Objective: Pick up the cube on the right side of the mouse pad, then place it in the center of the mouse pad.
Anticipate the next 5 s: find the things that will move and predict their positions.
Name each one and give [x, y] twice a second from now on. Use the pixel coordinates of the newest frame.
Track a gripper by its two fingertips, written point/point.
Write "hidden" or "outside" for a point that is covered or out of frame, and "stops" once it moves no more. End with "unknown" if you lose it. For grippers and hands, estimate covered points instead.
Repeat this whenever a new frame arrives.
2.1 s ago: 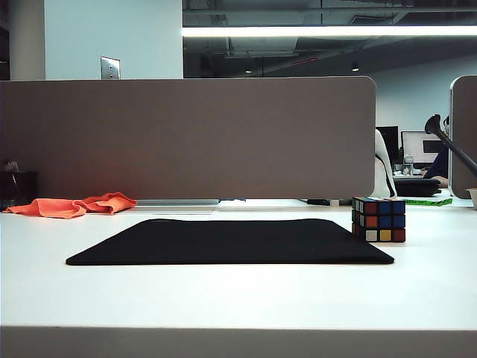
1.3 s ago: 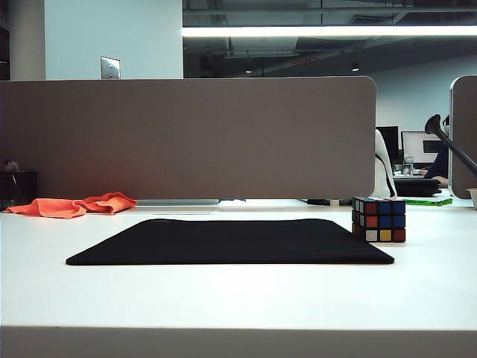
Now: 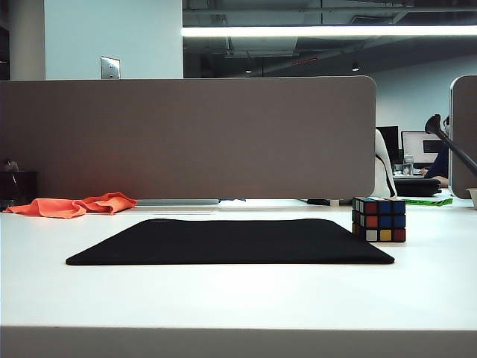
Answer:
Rubik's cube: [379, 220] [379, 220] [379, 220] [379, 220] [379, 220] [379, 220] [379, 220] [379, 220] [378, 218] [371, 207] [329, 180]
robot's right gripper: outside outside [425, 91]/[427, 91] [356, 135]/[394, 138] [342, 168]/[397, 174] [345, 196]/[400, 200] [347, 213]/[402, 216] [348, 220]/[404, 223] [356, 221]/[396, 223] [349, 204]/[387, 206] [307, 181]/[343, 184]

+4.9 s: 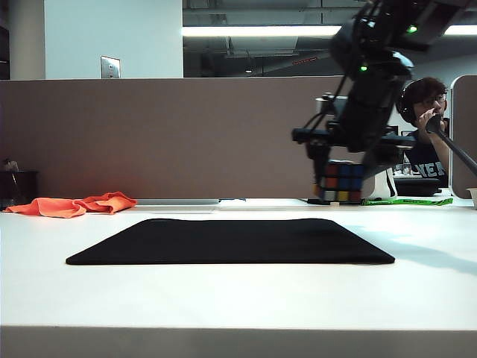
Rubik's cube: [340, 182] [269, 170] [236, 183] [231, 191] [239, 199] [238, 204] [234, 204] [241, 208] [244, 210] [242, 213] [241, 216]
robot's right gripper: [315, 181]/[351, 184] [243, 163]/[279, 170] [211, 184]/[248, 194] [212, 186]/[250, 195] [217, 194]/[255, 203] [217, 200]/[255, 208] [212, 200]/[249, 210] [222, 208]/[259, 214] [223, 208]/[260, 214] [220, 209]/[257, 215] [214, 209]/[261, 216]

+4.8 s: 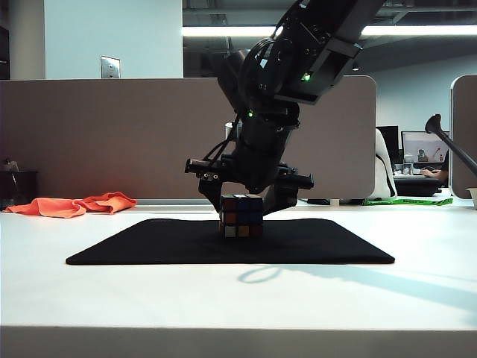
robot's right gripper: [217, 210]/[258, 216] [211, 187]/[257, 195] [255, 120]/[259, 121] [282, 94]/[284, 94] [340, 96]/[341, 96] [449, 96]/[451, 96] outside outside outside outside outside

